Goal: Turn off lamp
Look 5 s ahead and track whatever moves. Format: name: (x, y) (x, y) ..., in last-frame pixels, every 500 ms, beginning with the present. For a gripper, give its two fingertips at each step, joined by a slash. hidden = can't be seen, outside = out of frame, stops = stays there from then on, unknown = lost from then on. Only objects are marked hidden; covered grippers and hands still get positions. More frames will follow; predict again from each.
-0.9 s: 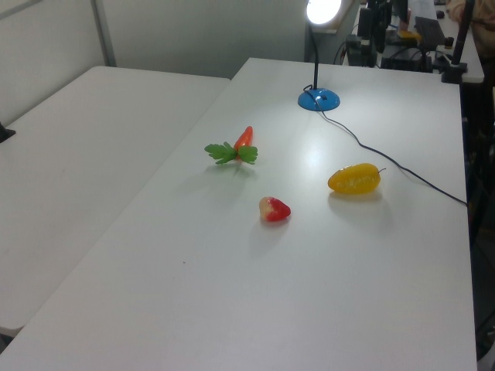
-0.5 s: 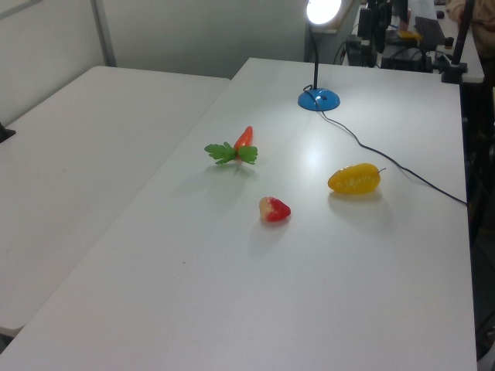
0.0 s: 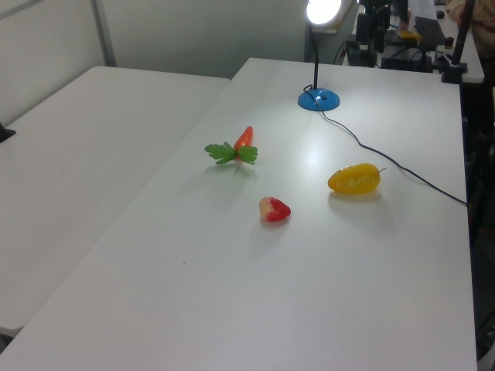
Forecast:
gripper: (378, 50)/(365, 60) (370, 51)/(361, 56) (351, 58)/(351, 58) (344, 58)/(344, 58) (336, 69)/(335, 69) (330, 80)/(330, 80) (326, 83)/(326, 83) (325, 88)/(325, 88) (325, 91)/(325, 91) (325, 97)/(325, 97) (324, 97)/(324, 97)

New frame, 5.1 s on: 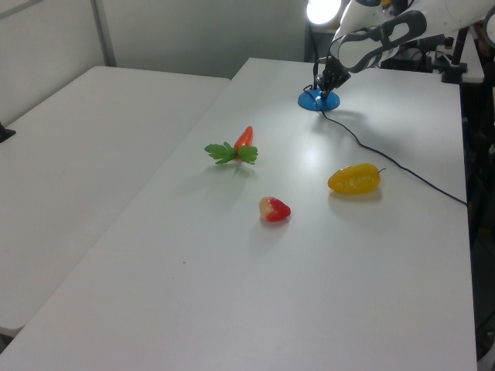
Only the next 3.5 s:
gripper: (324, 97)/(324, 97) (324, 98)/(324, 98) (324, 99)/(324, 99) (325, 100)/(325, 100) (328, 103)/(328, 103) (337, 91)/(337, 91) (356, 66)/(352, 69) (368, 56)/(357, 67)

